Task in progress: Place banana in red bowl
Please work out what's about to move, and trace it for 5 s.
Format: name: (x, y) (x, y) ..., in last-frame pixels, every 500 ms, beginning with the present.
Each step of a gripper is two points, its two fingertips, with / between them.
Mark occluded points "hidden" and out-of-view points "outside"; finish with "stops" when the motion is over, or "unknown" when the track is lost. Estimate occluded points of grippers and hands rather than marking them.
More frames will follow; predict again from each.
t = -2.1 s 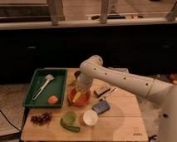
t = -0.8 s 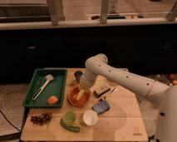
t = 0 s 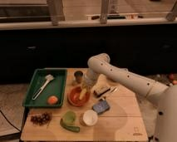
robot's right gripper: (84, 92)/(83, 91) (83, 92)/(82, 92) (83, 93)/(82, 92) (82, 93)/(80, 93) (81, 93)/(80, 93) (81, 94)/(80, 93) (85, 95)/(74, 91) (88, 96)/(72, 90) stops

